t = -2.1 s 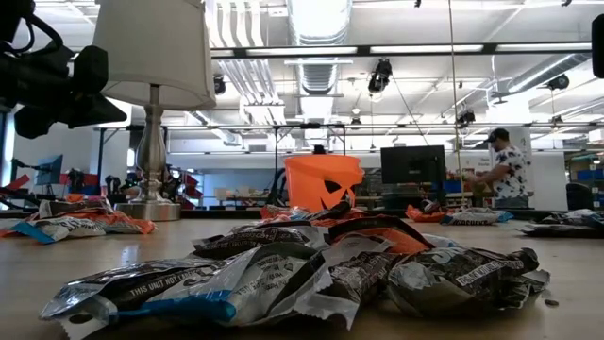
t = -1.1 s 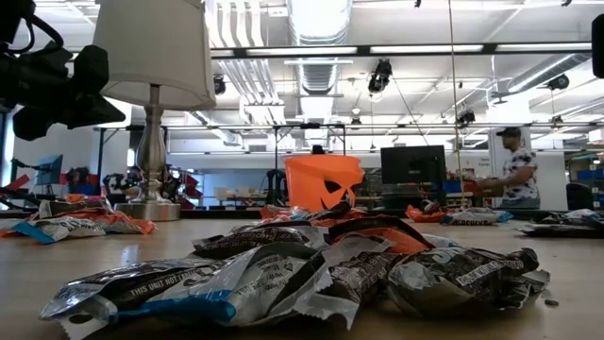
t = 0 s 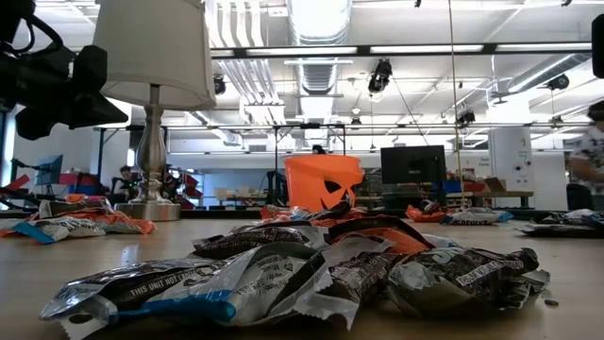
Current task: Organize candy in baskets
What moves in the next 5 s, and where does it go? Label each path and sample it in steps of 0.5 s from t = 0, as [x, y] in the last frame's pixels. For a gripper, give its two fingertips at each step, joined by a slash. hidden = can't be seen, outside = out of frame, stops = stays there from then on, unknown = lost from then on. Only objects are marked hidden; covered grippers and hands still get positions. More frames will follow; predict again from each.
robot's left gripper: [128, 118]/[128, 118] [130, 114]/[130, 114] [132, 108]/[132, 108] [136, 107]/[136, 107] [137, 107]/[137, 107] [137, 107]/[137, 107] [137, 107]/[137, 107] [139, 107]/[139, 107] [146, 56]/[146, 56] [135, 30]/[134, 27] [144, 9]/outside

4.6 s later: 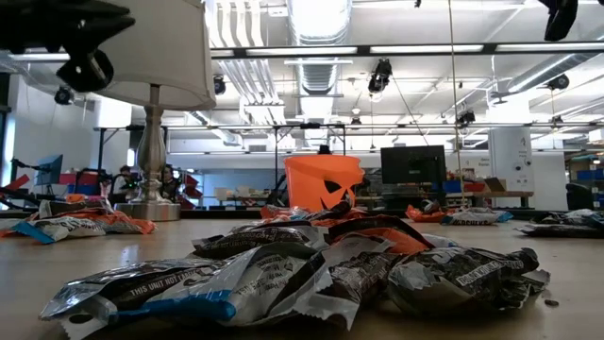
robot's left gripper: [133, 17]/[130, 11] [150, 2]/outside [173, 18]/[171, 6] [187, 56]/[185, 43] [230, 83]/[230, 74] [279, 120]/[284, 114] [310, 136]/[315, 128] [318, 172]/[324, 168] [317, 199]/[324, 198] [321, 207]/[327, 205] [322, 222]/[327, 220]

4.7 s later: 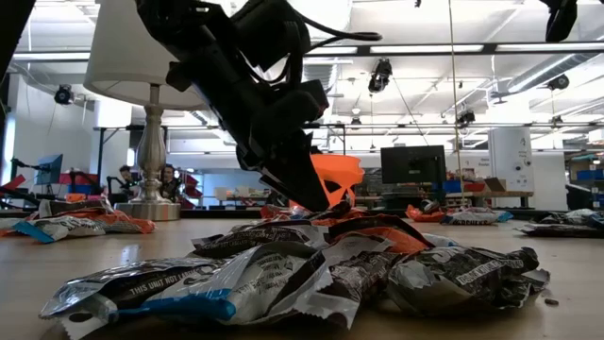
dark brown candy bar: [321, 218] [322, 219] [324, 210] [326, 172] [311, 134] [241, 69] hidden hidden hidden hidden hidden
robot's left gripper: [321, 208]/[327, 206] [323, 221]/[327, 220] [329, 215]/[329, 215] [332, 162]/[332, 162] [315, 115]/[315, 115] [242, 90]/[242, 90] outside outside outside outside outside
robot's right gripper: outside outside outside outside outside outside outside outside outside outside outside/[501, 2]

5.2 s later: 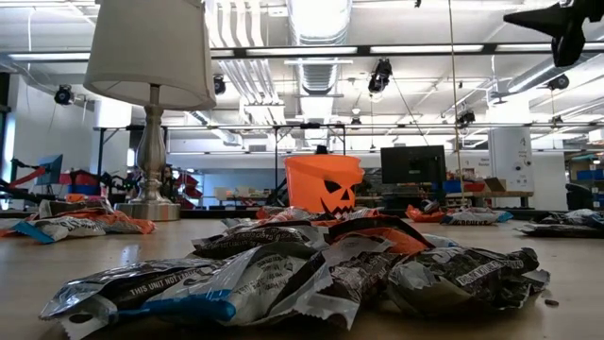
robot's right gripper: outside/[502, 14] outside outside outside outside outside outside [483, 53]/[485, 64] [508, 118]/[523, 123] [540, 165]/[562, 165] [557, 188]/[582, 186]

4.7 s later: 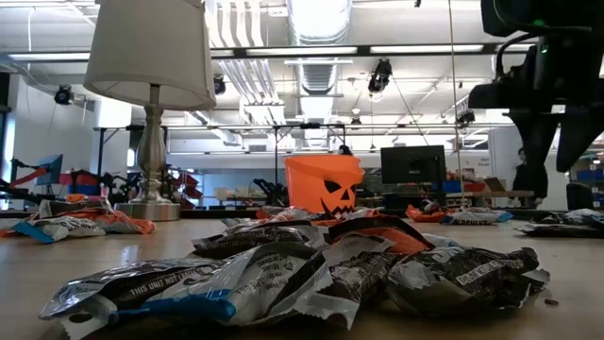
white and blue candy bar: [578, 218] [578, 218] [578, 218] [578, 220] [570, 192] [553, 133] [541, 42] [585, 8] hidden hidden hidden
robot's right gripper: [539, 172]/[562, 171] [577, 202]/[602, 197] [589, 212]/outside [591, 231]/outside [584, 218]/[587, 218] [553, 122]/[555, 122] [560, 22]/[562, 23] outside outside outside outside

